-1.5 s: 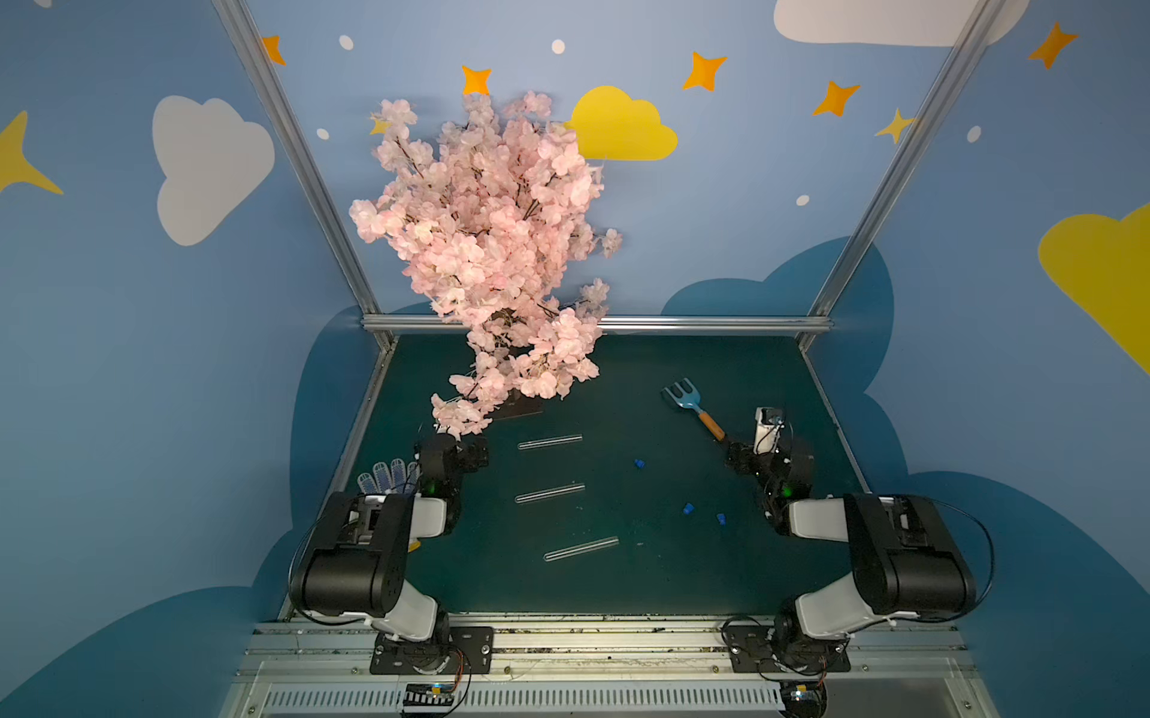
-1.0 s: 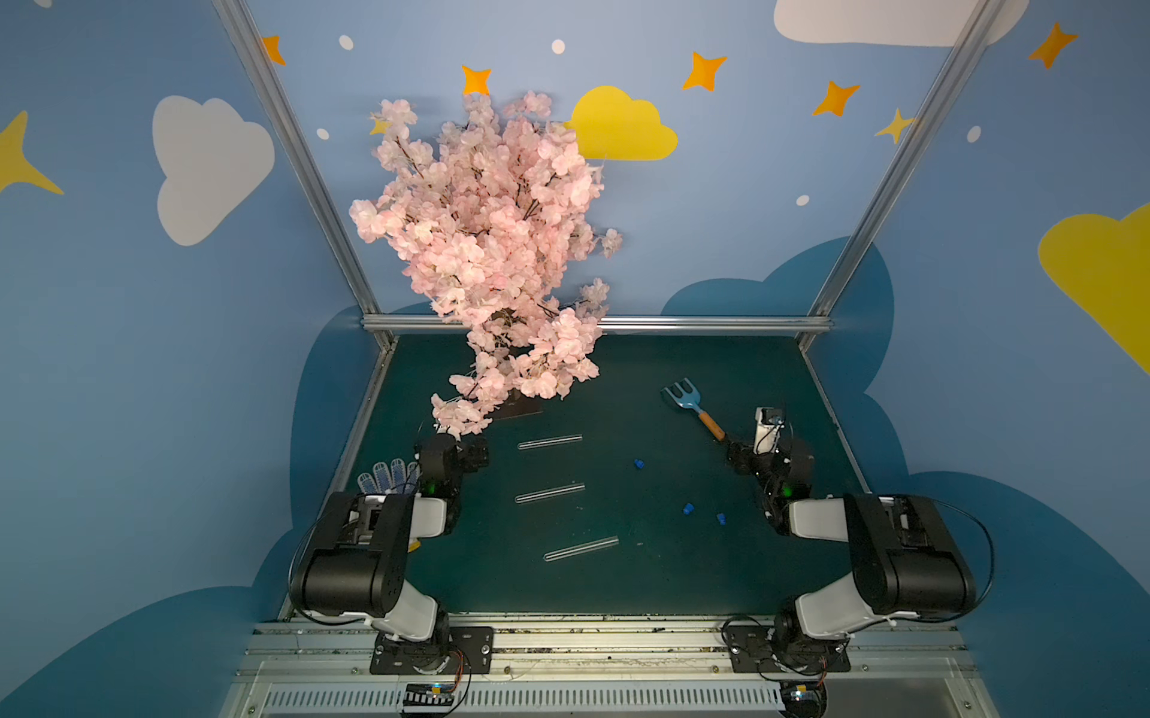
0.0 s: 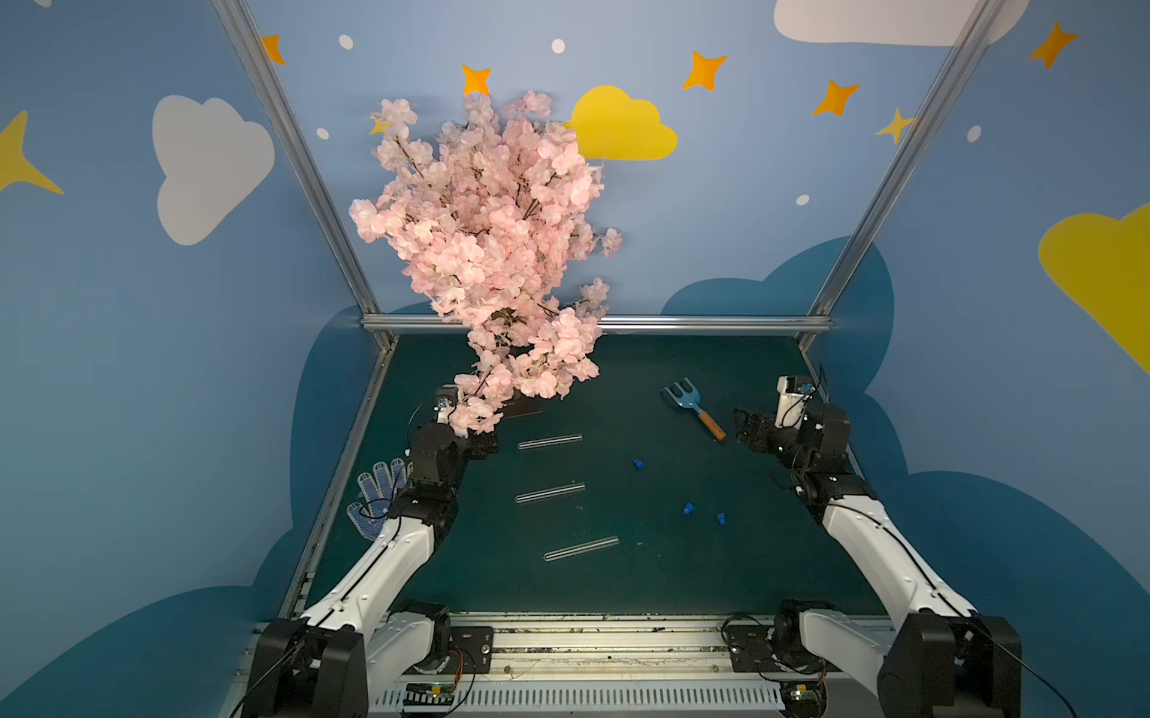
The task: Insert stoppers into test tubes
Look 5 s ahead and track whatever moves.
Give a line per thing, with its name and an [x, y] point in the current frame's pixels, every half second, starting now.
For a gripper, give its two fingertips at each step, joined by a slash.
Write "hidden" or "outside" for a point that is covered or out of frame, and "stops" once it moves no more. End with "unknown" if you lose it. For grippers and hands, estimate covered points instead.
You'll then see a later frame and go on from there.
clear glass test tube: [580, 549] [580, 549] [580, 549] [580, 549] [580, 549] [580, 549] [581, 549] [585, 544] [603, 522] stops
left gripper: [498, 451]/[498, 436] [528, 480]/[532, 465] [559, 510]/[567, 495] [580, 535]/[590, 520] [589, 555]/[599, 540] [575, 565]/[577, 551] [575, 561]/[575, 547] [577, 552]/[576, 543] [588, 533]/[587, 524] stops
right gripper: [735, 431]/[735, 413] [722, 441]/[722, 423] [709, 450]/[709, 434] [691, 461]/[692, 445] [675, 465]/[676, 452] [680, 465]/[680, 453] [684, 469]/[684, 457] [684, 480]/[684, 467] [657, 508]/[657, 496] [636, 509]/[636, 496] [633, 507]/[633, 495]

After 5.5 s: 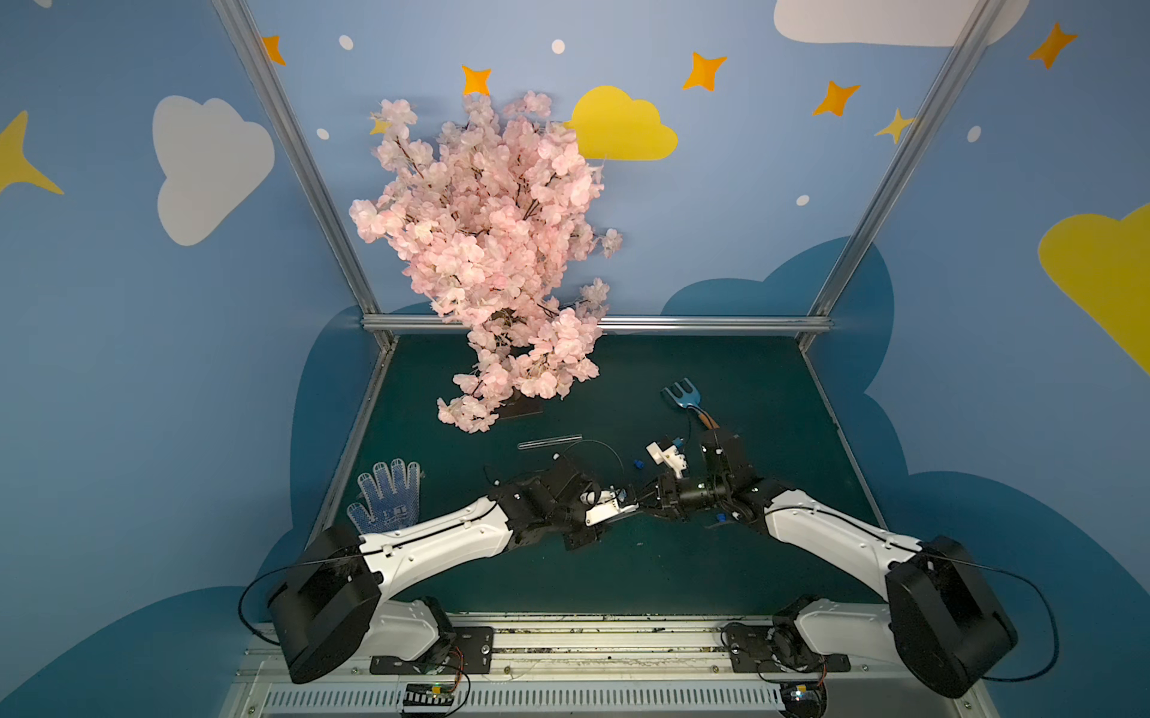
clear glass test tube: [602, 521] [594, 514] [586, 508] [578, 503] [570, 498] [564, 494] [563, 494] [563, 494] [562, 496] stops
small blue stopper: [638, 463] [638, 463] [638, 463] [638, 463] [638, 463] [638, 463] [638, 463] [638, 463] [637, 470] [635, 487] [627, 495]
left gripper: [589, 531]/[588, 522] [582, 525]/[579, 516] [575, 519]/[571, 510] [569, 514]/[565, 505] [562, 508]/[559, 500] [557, 504]/[553, 495] stops
right gripper: [631, 506]/[631, 494] [650, 484]/[650, 471] [668, 461]/[668, 449] [659, 464]/[656, 453] [649, 466]/[644, 458] [641, 468]/[634, 461] [641, 468]/[635, 461] [640, 467]/[636, 461] [639, 473]/[636, 468] [637, 490]/[635, 484] [629, 498]/[628, 491]

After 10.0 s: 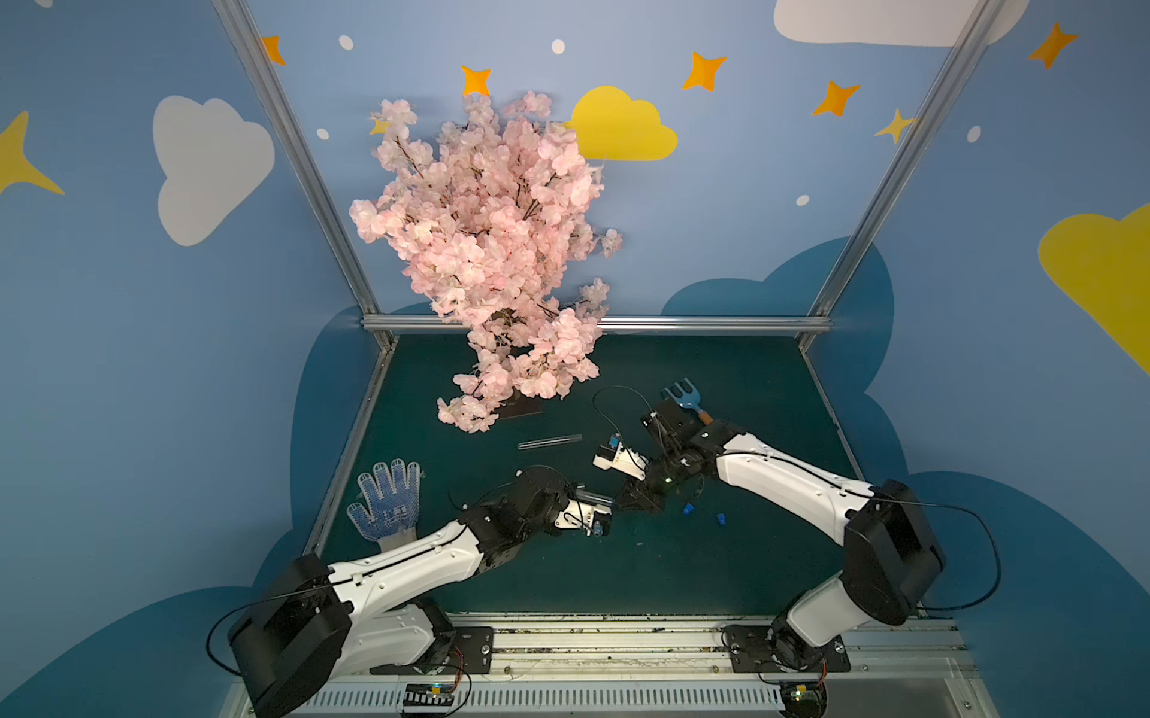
small blue stopper: [618, 506] [613, 508] [616, 511] [620, 512] [618, 517] [624, 522] [615, 503] [607, 472] stops
left gripper: [566, 494]/[570, 485] [562, 494]/[566, 485] [564, 497]/[568, 488] [566, 503]/[569, 494] [564, 508]/[566, 499] [569, 516]/[570, 508] [561, 511]/[561, 502] [555, 494]/[552, 485] stops
right gripper: [618, 510]/[620, 503] [615, 512]/[615, 504] [616, 515]/[618, 508] [620, 516]/[620, 508] [622, 522]/[620, 511] [610, 492]/[605, 481] [620, 458]/[618, 448] [631, 470]/[631, 463] [619, 472]/[619, 466] [610, 472]/[610, 467] [606, 469]/[606, 464]

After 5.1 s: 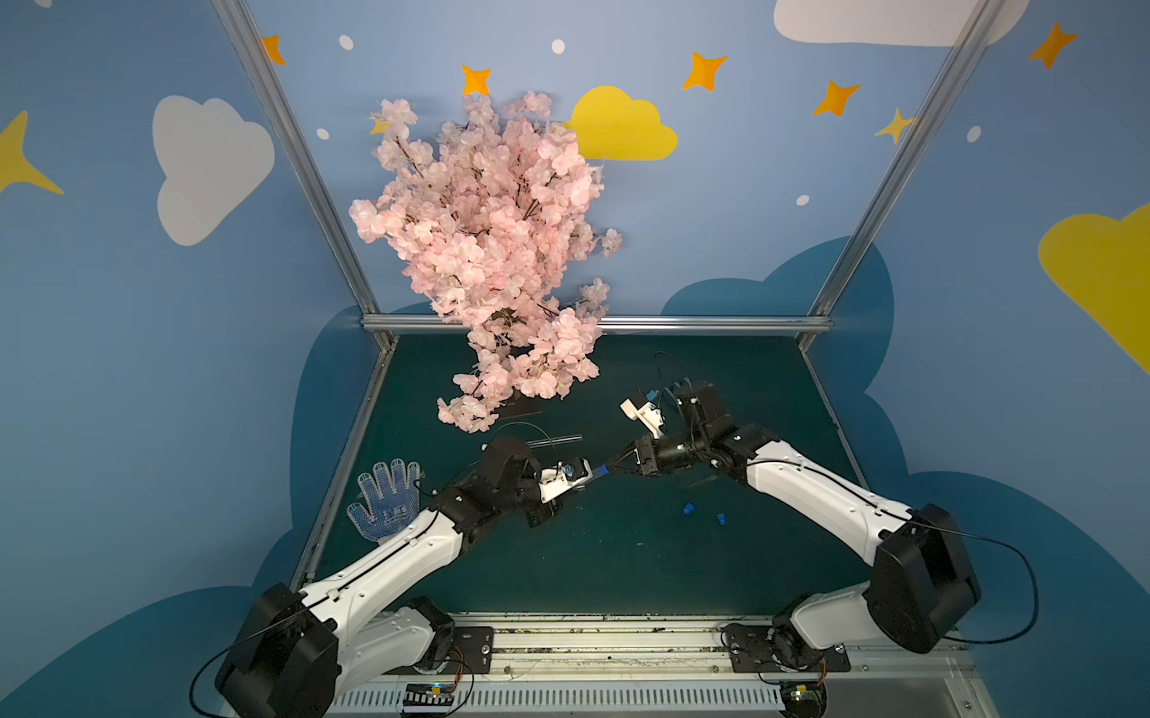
clear glass test tube: [564, 486] [562, 493] [561, 498] [558, 502] [562, 497] [569, 485] [588, 476] [616, 467] [624, 466] stops
small blue stopper: [600, 470] [594, 472] [594, 480] [595, 489] [599, 487] [606, 473] [623, 463] [649, 456] [658, 458] stops
left gripper: [553, 499]/[550, 490] [552, 506]/[547, 498] [549, 511]/[545, 503] [545, 513]/[542, 504] [548, 507]/[545, 498] [555, 496]/[552, 488] [573, 488]/[570, 479] [600, 480]/[597, 471] [609, 476]/[606, 467] [613, 470]/[613, 461] [614, 470]/[614, 460]
right gripper: [606, 468]/[606, 463] [602, 471]/[602, 465] [600, 478]/[600, 473] [600, 489]/[599, 484] [616, 488]/[615, 482] [631, 484]/[631, 476] [656, 475]/[656, 468] [698, 462]/[698, 455] [697, 467]/[697, 460] [701, 470]/[701, 462] [705, 473]/[705, 466]

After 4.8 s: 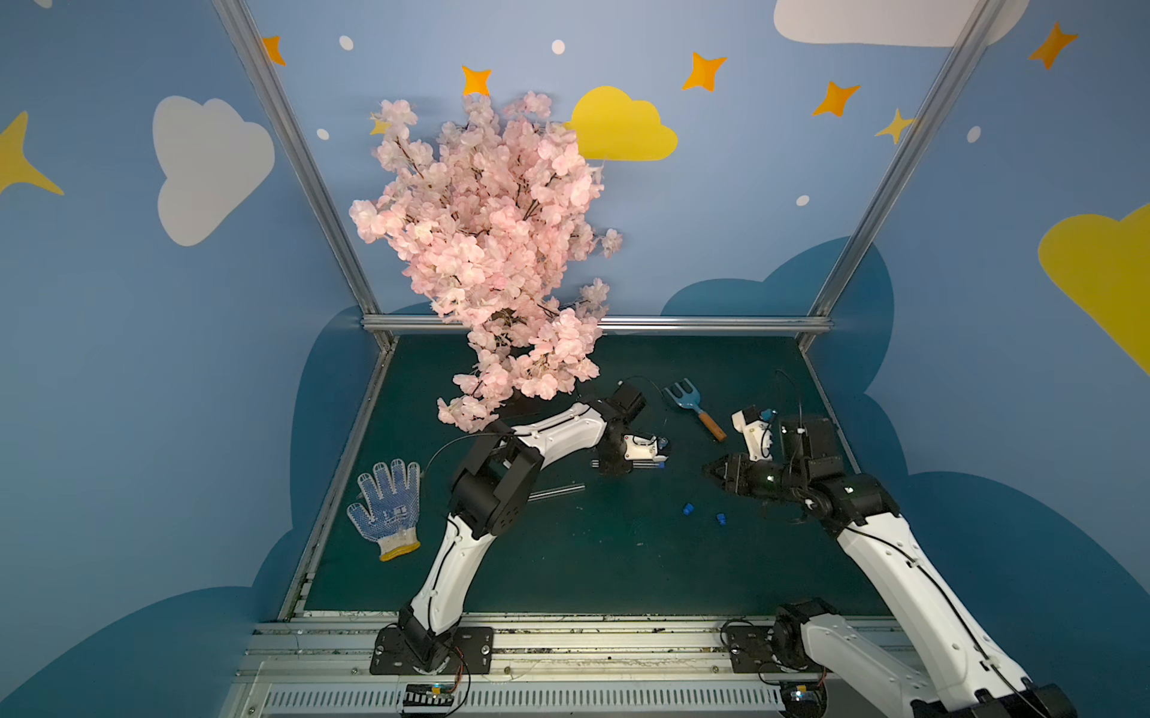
clear glass test tube: [550, 492] [550, 492] [550, 492] [550, 492] [550, 492] [550, 492] [550, 494] [550, 494] [558, 485] [579, 483] [593, 484]
left gripper: [615, 468]/[615, 460] [613, 472]/[613, 461] [612, 477]/[612, 463] [597, 490]/[597, 476] [560, 507]/[558, 493] [554, 504]/[553, 490] [551, 502]/[549, 490] [548, 500]/[546, 490] [552, 490]/[550, 481] [567, 490]/[566, 481] [578, 491]/[577, 482]
right gripper: [704, 472]/[704, 465] [707, 475]/[707, 467] [708, 477]/[708, 469] [706, 479]/[706, 471] [704, 476]/[704, 468] [705, 476]/[705, 469] [707, 477]/[707, 470] [706, 477]/[706, 470] [692, 476]/[692, 468] [651, 475]/[651, 467] [622, 472]/[622, 465]

